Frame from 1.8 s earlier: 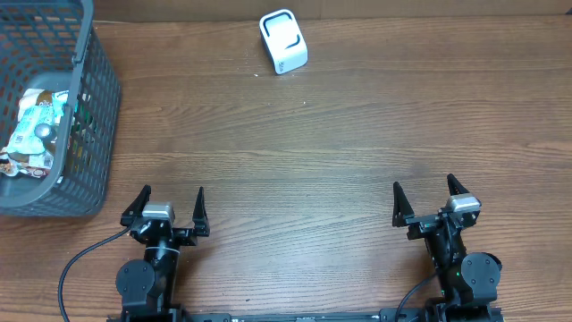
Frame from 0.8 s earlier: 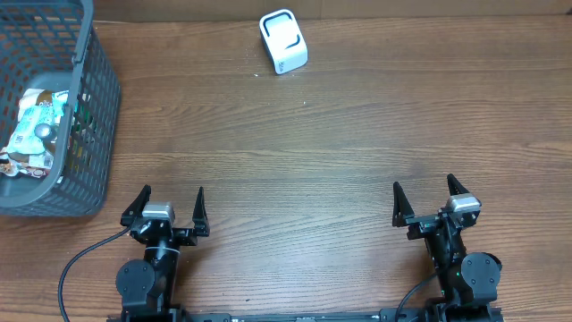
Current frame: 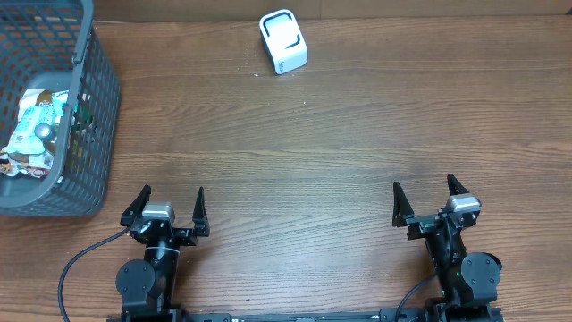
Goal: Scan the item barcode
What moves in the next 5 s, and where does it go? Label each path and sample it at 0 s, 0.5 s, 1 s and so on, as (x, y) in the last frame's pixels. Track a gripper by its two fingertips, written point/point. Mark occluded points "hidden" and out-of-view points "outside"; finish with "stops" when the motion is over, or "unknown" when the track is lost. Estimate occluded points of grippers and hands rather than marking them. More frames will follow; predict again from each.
robot's left gripper: (152, 187)/(200, 189) (149, 185)/(198, 187) (132, 174)/(189, 178) (102, 182)/(171, 187) (107, 154)/(174, 165) (147, 107)/(201, 118) (94, 67)/(150, 66) outside/(15, 71) outside/(33, 106) (15, 145)/(58, 127) (41, 150)/(73, 136)

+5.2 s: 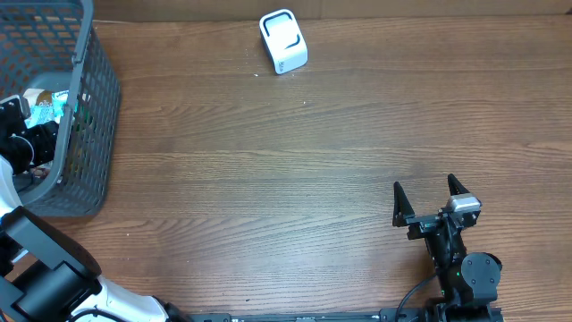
yellow bottle with silver cap: hidden hidden hidden (35, 116) (46, 91) (109, 85) hidden hidden hidden (366, 167) (365, 167)
robot's left gripper: (42, 148)/(71, 136) (50, 143)/(77, 132) (56, 141)/(71, 135) (30, 121)/(45, 115) outside (69, 66)/(88, 63) (192, 90)/(208, 91) (289, 107)/(304, 111) (353, 138)/(366, 144) (362, 152)/(375, 159) (359, 154)/(373, 161)

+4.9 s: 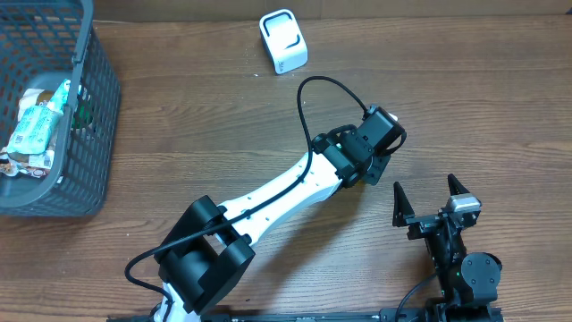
robot's left gripper: (360, 153)/(374, 160) (352, 153)/(379, 166) (353, 141)/(390, 159) (336, 123)/(381, 141) (274, 129)/(318, 139) (254, 126)/(299, 132) (199, 95)/(248, 92) (63, 69)/(122, 54) outside/(26, 58) outside/(35, 65) (15, 97)/(57, 81)

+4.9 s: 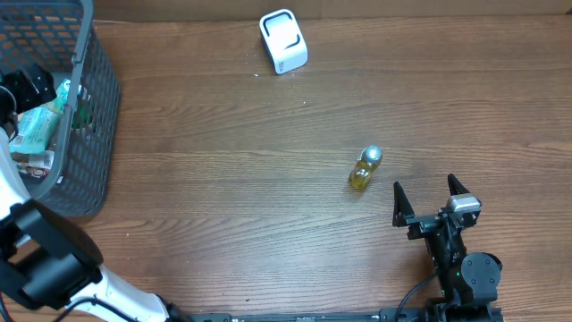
robot's left gripper: (8, 95)/(52, 78) (37, 101)/(75, 89) (54, 104)/(83, 95) (63, 109)/(82, 102) (65, 113)/(86, 106) (42, 104)/(82, 92) (53, 110)/(92, 98) (62, 116)/(92, 107) (60, 120)/(91, 110) (65, 117)/(86, 111) (48, 105)/(72, 98)

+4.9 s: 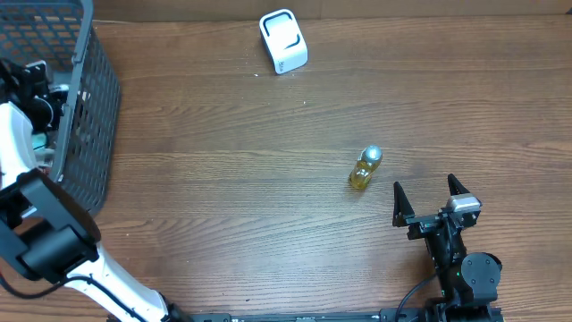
small jar with green lid: hidden hidden (100, 96) (223, 127) (294, 156) hidden hidden (313, 183) stops
small teal packet: (63, 98) (31, 71) (69, 66) (209, 93) (299, 128) hidden hidden (315, 167) stops
robot's left gripper: (59, 114)/(81, 107) outside/(23, 54) (70, 96)/(97, 86) (216, 105)/(242, 108) (294, 140)/(317, 146) (305, 162)/(327, 169) (302, 168)/(324, 174) (294, 162)/(335, 174) (291, 145)/(332, 153) (286, 160)/(315, 163) (294, 165)/(316, 168)

